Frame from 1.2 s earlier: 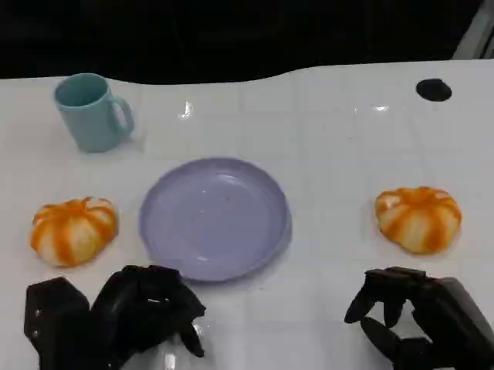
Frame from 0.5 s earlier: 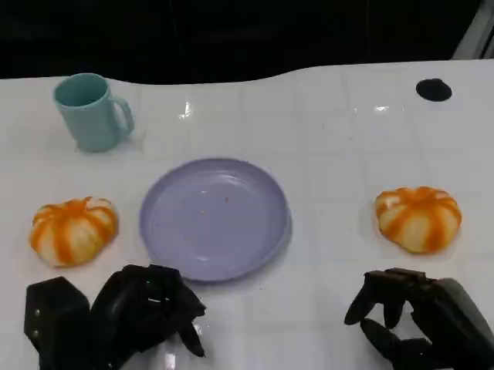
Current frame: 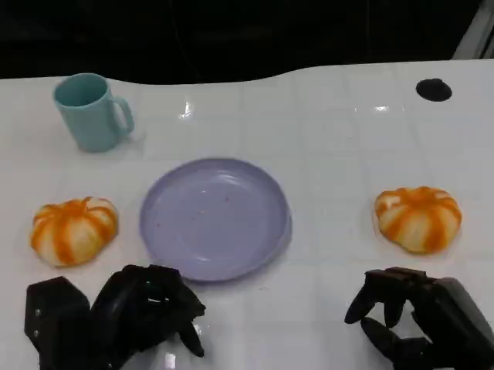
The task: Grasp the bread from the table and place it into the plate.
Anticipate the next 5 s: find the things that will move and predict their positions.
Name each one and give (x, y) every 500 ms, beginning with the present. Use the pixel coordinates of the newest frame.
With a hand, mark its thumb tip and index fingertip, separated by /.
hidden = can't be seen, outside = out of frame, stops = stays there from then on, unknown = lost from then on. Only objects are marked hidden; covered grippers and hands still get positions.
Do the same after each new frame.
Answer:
orange-striped bread roll: (418, 220) (418, 220) (418, 220) (418, 220) (418, 220) (418, 220) (418, 216) (418, 213) (418, 215) (396, 207) (334, 183)
right robot hand: (363, 320)/(347, 321) (366, 301)/(347, 288) (384, 276)/(364, 230) (400, 261)/(379, 194) (407, 257)/(385, 184) (409, 257)/(387, 186) (410, 253)/(390, 189) (410, 248)/(393, 196) (405, 246)/(392, 207) (383, 238)/(374, 202) (326, 217)/(316, 180)

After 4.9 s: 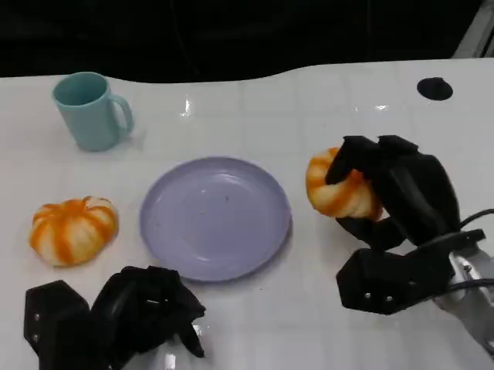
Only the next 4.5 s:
orange-striped bread roll: (346, 185) (288, 177) (242, 182) (210, 201) (205, 217) (201, 233) stops
right robot hand: (337, 218)/(328, 182) (282, 211)/(270, 174) (238, 214)/(224, 178) (221, 233)/(191, 176) (240, 246)/(212, 179) (260, 259)/(233, 181) (298, 264)/(276, 234) (332, 286)/(321, 282) (360, 317)/(353, 314) (367, 323)/(360, 319)

